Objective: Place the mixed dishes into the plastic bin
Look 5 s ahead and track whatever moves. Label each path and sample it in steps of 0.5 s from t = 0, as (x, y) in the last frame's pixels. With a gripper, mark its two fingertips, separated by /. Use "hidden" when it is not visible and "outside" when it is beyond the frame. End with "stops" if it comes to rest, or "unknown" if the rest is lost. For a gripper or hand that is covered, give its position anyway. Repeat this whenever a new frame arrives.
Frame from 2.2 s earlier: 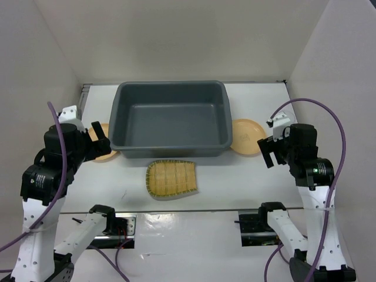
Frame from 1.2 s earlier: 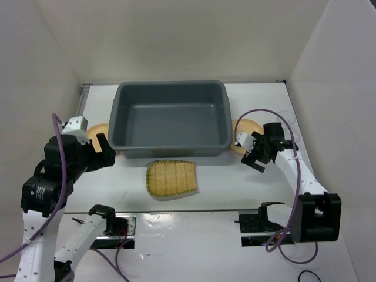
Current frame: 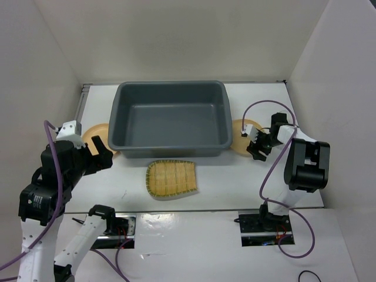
round tan plate: (246, 137) (260, 128) (259, 117) (205, 103) (195, 116) (195, 120) stops
clear plastic cup: (286, 122) (301, 121) stops
robot's left gripper: (88, 157)/(111, 152) (86, 159)/(110, 153) (85, 159)/(109, 153) (87, 158)/(111, 152) (91, 156)/(114, 150) (95, 148)/(118, 142) (68, 131)/(81, 114) (85, 149)/(93, 132) (90, 158)/(96, 142) (87, 156)/(91, 139) (92, 169)/(94, 152)
robot's right gripper: (254, 158)/(258, 146) (255, 145)/(255, 145) (254, 126)/(254, 126) (202, 112)/(202, 112) (193, 130)/(193, 130) (190, 135)/(194, 122) (233, 134)/(251, 119) (245, 146)/(266, 134) (245, 146)/(266, 135) (240, 148)/(260, 137) (235, 150)/(254, 138)

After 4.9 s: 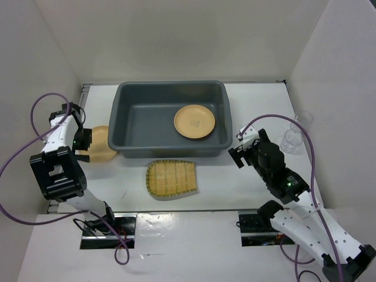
round tan plate: (194, 122) (194, 122) (195, 121) (196, 121) (196, 121) (196, 121) (196, 121) (195, 121) (191, 121) (185, 120) (185, 120)
round tan plate: (100, 144) (100, 144) (99, 140) (99, 135) (83, 88) (164, 59) (192, 96) (197, 114) (192, 118) (185, 118) (185, 118)
robot's left gripper: (88, 162)/(89, 144) (99, 172)/(100, 155) (105, 170)/(106, 157) (98, 152)/(98, 152) (66, 106)/(66, 106) (142, 66)/(142, 66) (171, 102)/(171, 102) (178, 122)/(178, 122) (167, 119)/(181, 113) (164, 95)/(177, 93) (138, 181)/(155, 173)

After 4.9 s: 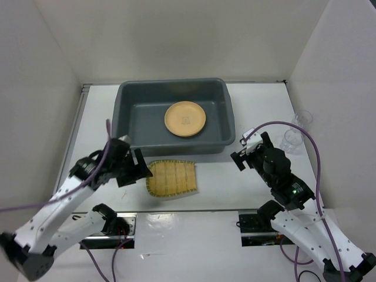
woven bamboo tray: (172, 179) (172, 179) (172, 179) (172, 179) (171, 179) (171, 186) (180, 188) (196, 158) (195, 112) (191, 100) (189, 106)
robot's left gripper: (136, 180)/(152, 174) (143, 193)/(158, 185) (140, 194)/(155, 183) (143, 195)/(155, 184) (149, 191)/(154, 186) (149, 195)/(149, 195) (155, 185)/(155, 185) (167, 156)/(167, 156) (171, 106)/(171, 106) (165, 94)/(165, 94) (169, 109)/(169, 109)

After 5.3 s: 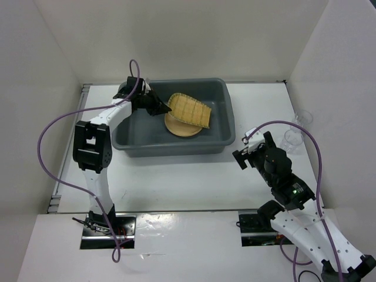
robot's left gripper: (170, 110)/(170, 110) (169, 117)/(171, 115) (156, 107)/(169, 98) (143, 97)/(160, 89) (136, 117)/(155, 109) (131, 121)/(150, 113) (130, 127)/(149, 119) (129, 129)/(148, 119) (126, 136)/(145, 125) (113, 135)/(132, 124) (116, 151)/(134, 139)
robot's right gripper: (239, 150)/(258, 138) (238, 150)/(258, 138) (240, 149)/(260, 138) (276, 126)/(296, 115) (261, 117)/(280, 111) (273, 113)/(292, 111) (294, 118)/(313, 119) (290, 116)/(296, 117) (293, 100)/(293, 100) (169, 72)/(169, 72) (152, 124)/(152, 123)

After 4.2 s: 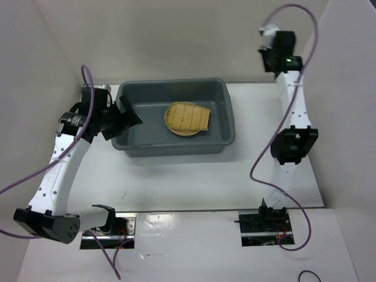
robot's left gripper: (122, 132)/(141, 122) (110, 141)/(129, 129) (118, 153)/(135, 140) (123, 160)/(140, 147) (116, 161)/(135, 150) (122, 159)/(140, 149) (124, 160)/(142, 150) (127, 157)/(145, 147) (127, 161)/(144, 151) (117, 153)/(136, 142) (113, 163)/(132, 150)
robot's right gripper: (267, 64)/(267, 64) (151, 104)/(151, 104) (150, 124)/(150, 123) (146, 121)/(150, 103) (243, 55)/(265, 46) (263, 101)/(282, 94) (276, 138)/(296, 134) (274, 138)/(289, 135) (274, 108)/(275, 108) (165, 90)/(165, 89) (149, 144)/(149, 144)

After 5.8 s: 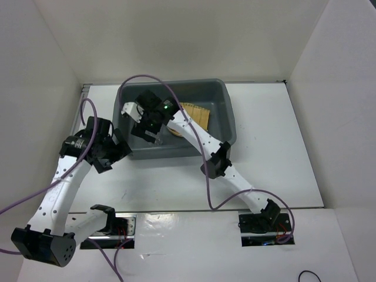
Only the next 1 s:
robot's left gripper: (112, 167)/(130, 154) (96, 136)/(115, 126) (94, 129)/(116, 122)
robot's right gripper: (147, 140)/(153, 123) (223, 71)/(245, 56) (268, 132)/(286, 132)

